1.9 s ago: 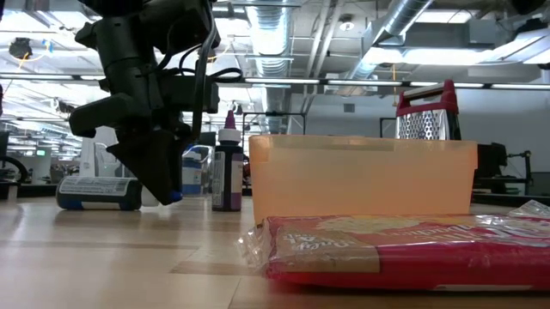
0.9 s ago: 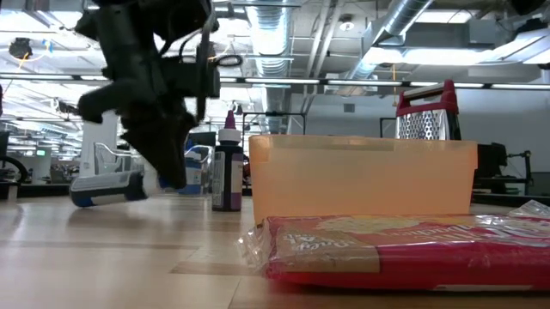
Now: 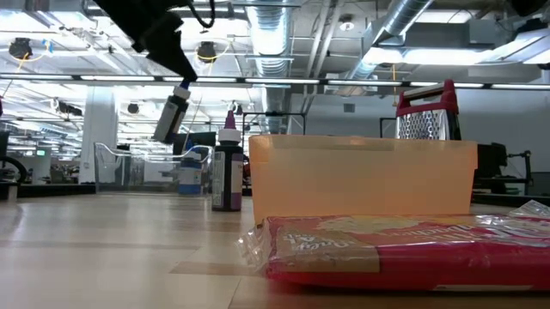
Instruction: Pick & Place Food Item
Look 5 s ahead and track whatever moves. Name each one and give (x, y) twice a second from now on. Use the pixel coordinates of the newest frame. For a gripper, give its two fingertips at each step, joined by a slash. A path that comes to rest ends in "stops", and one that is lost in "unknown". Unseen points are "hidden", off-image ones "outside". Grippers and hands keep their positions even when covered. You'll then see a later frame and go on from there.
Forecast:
blue-tipped food coloring bottle: (173, 115) (172, 120) (168, 134) (172, 154) (175, 168) (171, 173) (178, 173) stops
robot's left gripper: (195, 79)/(195, 79) (189, 86)/(190, 86) (173, 101)/(173, 101) (176, 127)/(177, 127) (179, 141)/(179, 141) (171, 146)/(172, 146) (175, 142)/(179, 141) (175, 136)/(181, 135) (205, 114)/(207, 111) (212, 95)/(205, 87) (215, 103)/(204, 89)
robot's right gripper: outside outside outside outside outside outside outside outside/(479, 3) outside/(479, 5) outside/(472, 10) outside/(472, 10)

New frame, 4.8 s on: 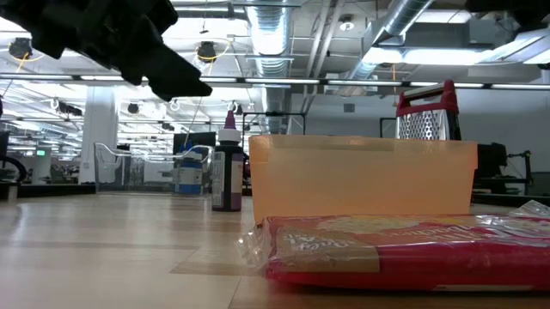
food coloring bottle with mauve label: (228, 167) (228, 167) (228, 167) (228, 167) (228, 167) (230, 163) (216, 137) (174, 88) (157, 128) (156, 158) (157, 169)
robot's left gripper: (211, 93)/(200, 79) (219, 122)/(211, 111) (230, 132)/(226, 121) (235, 141)/(233, 132) (235, 142)/(233, 135) (236, 140)/(235, 136) (225, 109)/(230, 107) (169, 69)/(177, 68) (155, 112)/(163, 112) (152, 142)/(160, 142) (155, 156)/(163, 156)

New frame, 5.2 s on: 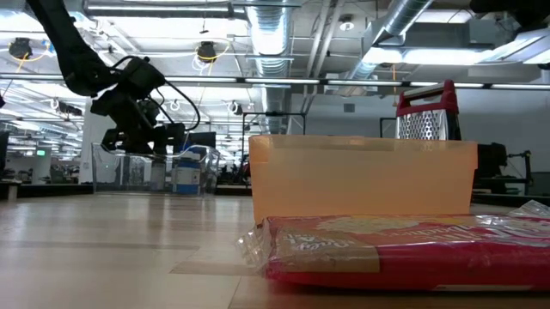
robot's left gripper: (155, 156)/(163, 155) (157, 150)/(176, 147) (207, 125)/(213, 114) (234, 65)/(222, 47) (237, 44)/(224, 23) (230, 21)/outside outside outside outside outside (208, 4)/outside
robot's right gripper: outside/(478, 11) outside/(477, 11) outside/(479, 16) outside/(479, 14) outside outside outside outside outside outside outside

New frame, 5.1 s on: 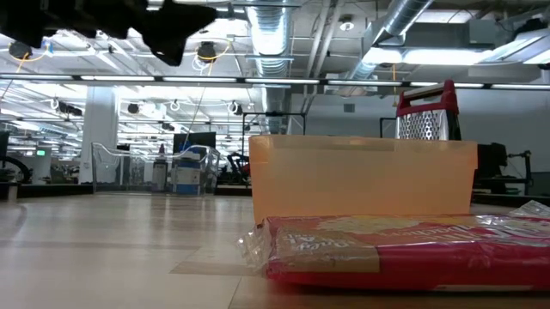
violet food coloring bottle: hidden (509, 4) (432, 119) (426, 134) (428, 134) (428, 134) (428, 134) (428, 134) (428, 134) (413, 113) (326, 57)
robot's left gripper: (214, 13)/outside outside outside outside outside (375, 45)/(380, 5) (433, 52)/(460, 3) (435, 80)/(458, 47) (442, 75)/(464, 42) (444, 73)/(455, 56) (327, 16)/(333, 10)

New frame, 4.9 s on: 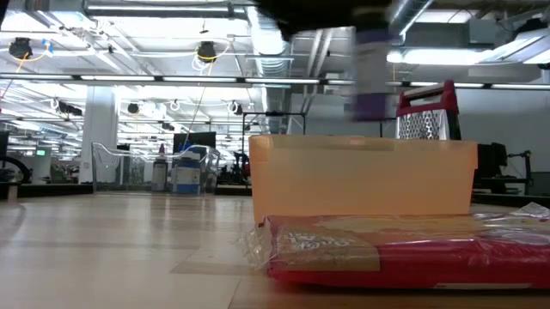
violet food coloring bottle: (371, 56) (203, 60) (162, 107) (158, 135) (157, 155) (150, 167) (150, 169) (157, 172) (162, 177) (164, 183) (166, 186)
robot's left gripper: (390, 14)/(398, 1) (212, 36)/(218, 33) (157, 95)/(166, 95) (155, 121)/(164, 121) (156, 141)/(165, 140) (148, 150)/(157, 149) (148, 150)/(161, 149) (170, 138)/(182, 136) (196, 104)/(193, 91) (191, 67)/(185, 55) (153, 79)/(129, 69)

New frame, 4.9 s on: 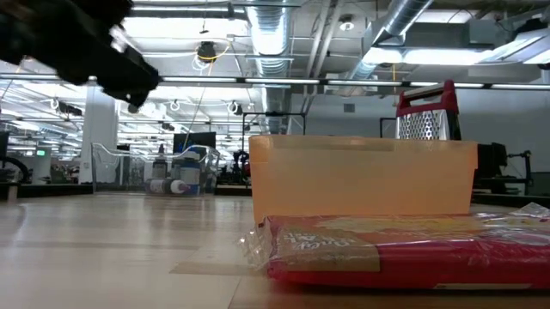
red pasta package: (411, 251) (411, 251) (411, 251) (411, 251) (411, 251) (425, 240) (434, 101) (405, 108) (376, 115) (352, 125) (346, 144)
robot's left gripper: (158, 87)/(139, 74) (195, 125)/(170, 146) (233, 98)/(159, 127) (274, 187)/(209, 235) (311, 229)/(261, 279) (307, 236)/(305, 238) outside outside (333, 12)/(333, 12) (320, 63)/(320, 63) (307, 82)/(307, 82)

